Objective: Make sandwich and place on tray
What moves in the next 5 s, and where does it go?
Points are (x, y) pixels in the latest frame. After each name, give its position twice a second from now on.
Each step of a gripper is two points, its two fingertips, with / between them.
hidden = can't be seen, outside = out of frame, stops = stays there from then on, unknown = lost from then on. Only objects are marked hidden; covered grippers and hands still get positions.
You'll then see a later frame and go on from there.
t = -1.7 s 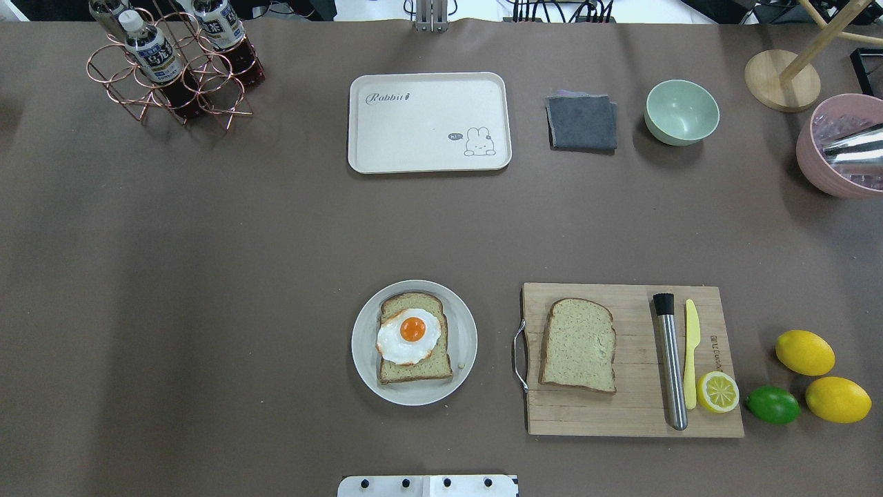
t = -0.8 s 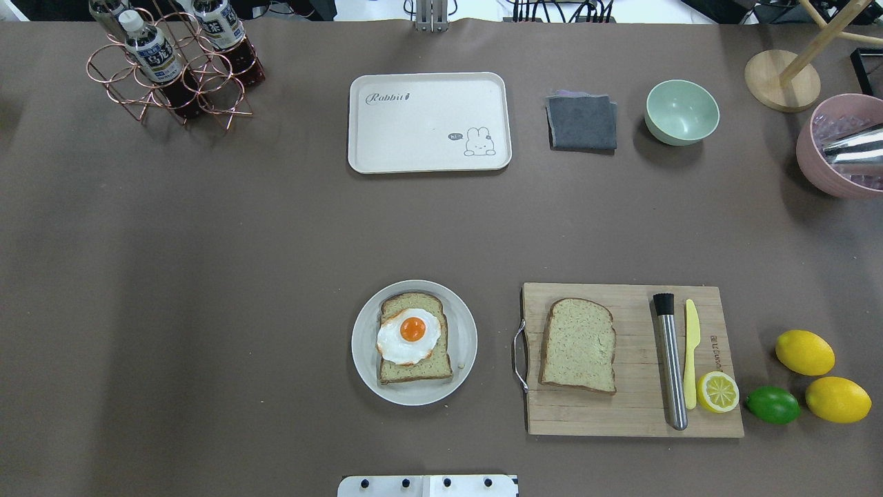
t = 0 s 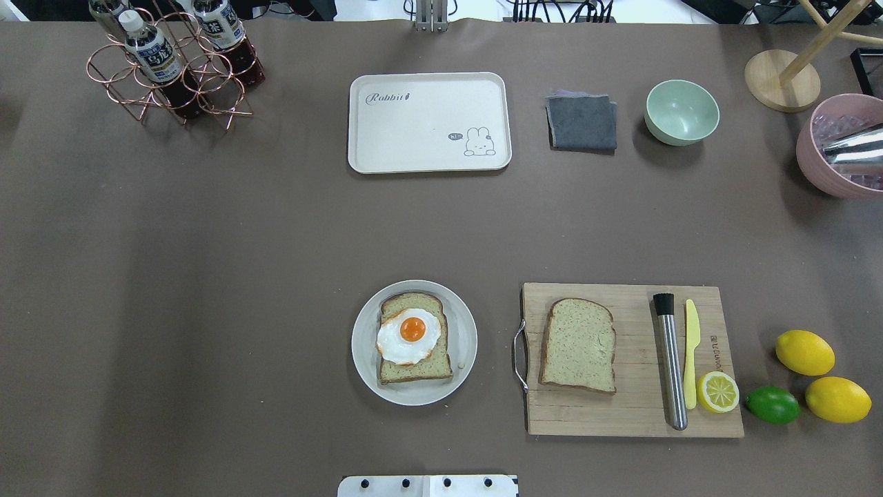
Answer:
robot's left gripper: outside outside outside outside outside outside outside/(10, 143) (146, 166)/(192, 168) (235, 200)/(283, 199) (257, 209)/(306, 208) (260, 211)/(309, 211)
robot's right gripper: outside outside outside outside outside outside (866, 192)/outside (755, 213)/(802, 215) (666, 254)/(711, 262) (611, 312)/(656, 324) (601, 343)/(641, 356)

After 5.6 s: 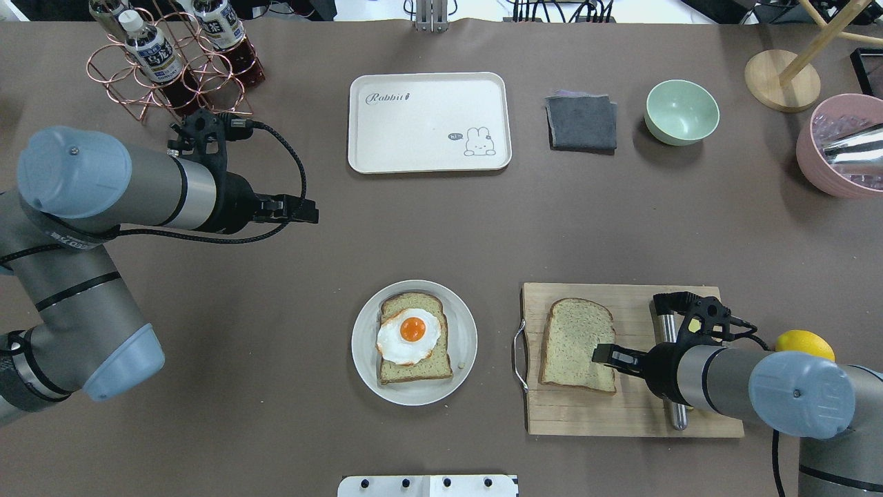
plain bread slice: (579, 345) (579, 347) (577, 341) (566, 323) (529, 302) (486, 302) (444, 314) (422, 326) (411, 334) (401, 342) (401, 342)
robot's left gripper: (265, 215)/(314, 215) (265, 215)/(314, 216) (265, 215)/(314, 215) (264, 213)/(313, 214) (265, 210)/(314, 211) (249, 209)/(299, 210) (199, 203)/(248, 207) (165, 201)/(214, 205) stops
robot's right gripper: (595, 354)/(625, 364) (593, 364)/(614, 370) (597, 369)/(600, 370) (596, 340)/(599, 342) (556, 320)/(558, 321) (514, 321)/(517, 322) (470, 329)/(473, 330) (434, 345)/(436, 345) (426, 354)/(429, 354) (425, 359)/(428, 359) (423, 363)/(426, 363)

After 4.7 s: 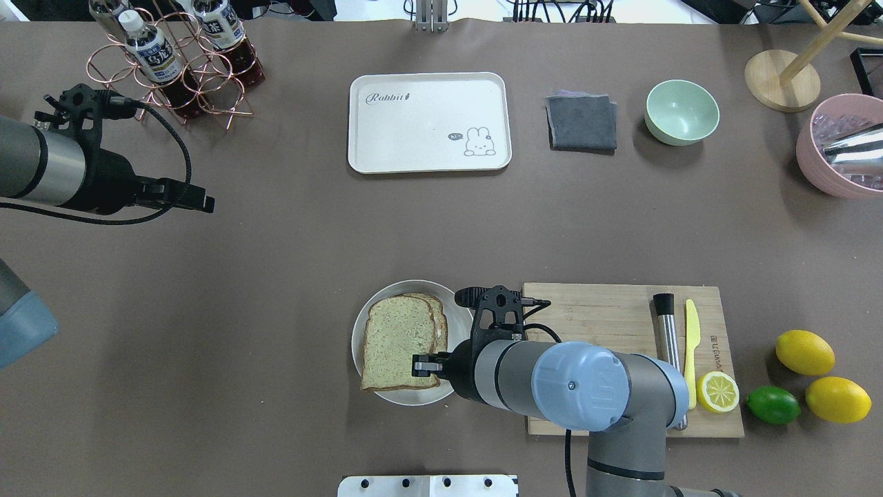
robot's left gripper: (162, 202)/(210, 205) (163, 201)/(212, 205) (163, 201)/(212, 205) (163, 201)/(212, 205) (172, 205)/(220, 208) (234, 247)/(282, 244) (263, 270)/(311, 266) (278, 298)/(326, 295) (301, 328)/(346, 326) (337, 340)/(364, 338) (346, 340)/(364, 339)
robot's right gripper: (424, 361)/(427, 361) (424, 361)/(427, 361) (436, 349)/(439, 348) (429, 354)/(447, 353) (454, 325)/(502, 325) (567, 233)/(619, 238) (775, 192)/(830, 185) outside outside outside outside

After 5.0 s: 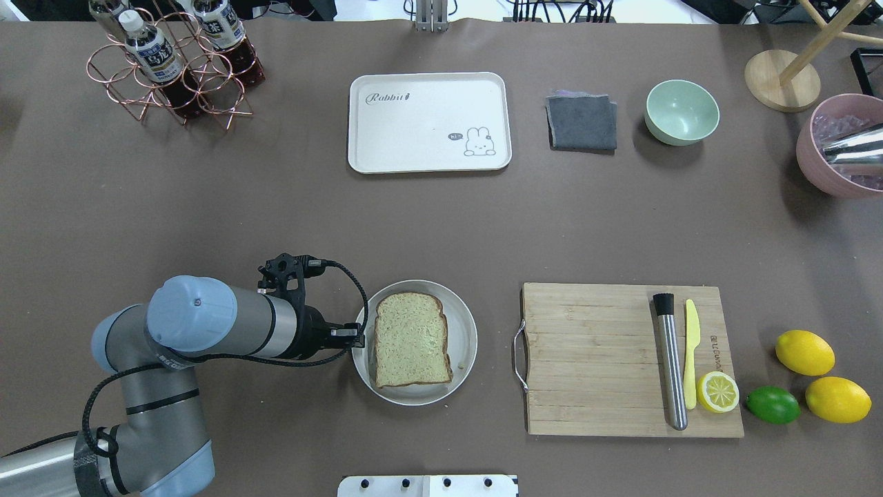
plain bread slice: (411, 340) (410, 316) (409, 293) (406, 216) (417, 139) (423, 95) (436, 95) (445, 105) stops
round white plate: (414, 342) (412, 319) (410, 295) (406, 220) (415, 144) (419, 99) (432, 99) (437, 109) stops
bread slice with egg topping: (414, 338) (412, 315) (410, 292) (407, 218) (416, 143) (422, 99) (434, 100) (441, 110) stops
robot's left gripper: (346, 340)/(363, 339) (367, 335)/(370, 335) (356, 298)/(358, 298) (344, 224)/(346, 224) (360, 149)/(361, 148) (366, 100)/(368, 99) (381, 99)/(382, 99) (386, 104)/(388, 103) (356, 99)/(394, 89) (308, 115)/(352, 103) (202, 163)/(251, 149)

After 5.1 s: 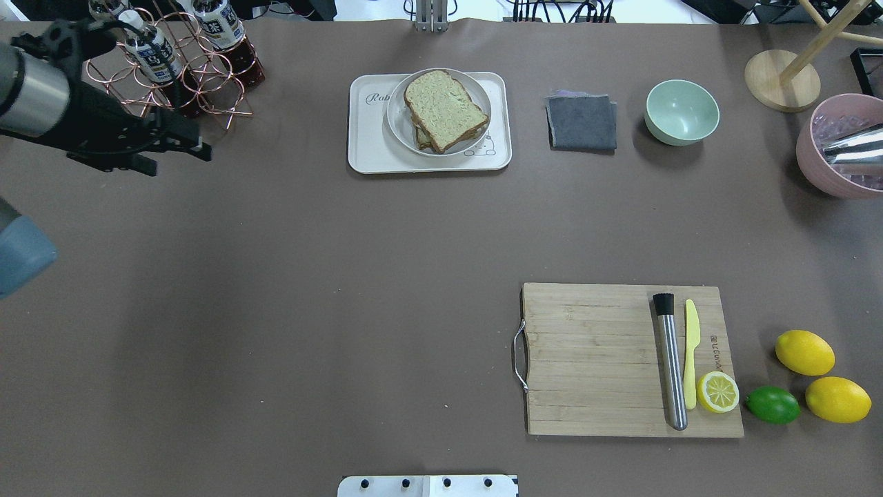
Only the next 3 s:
robot's left gripper: (158, 168)/(208, 155) outside outside outside outside outside outside

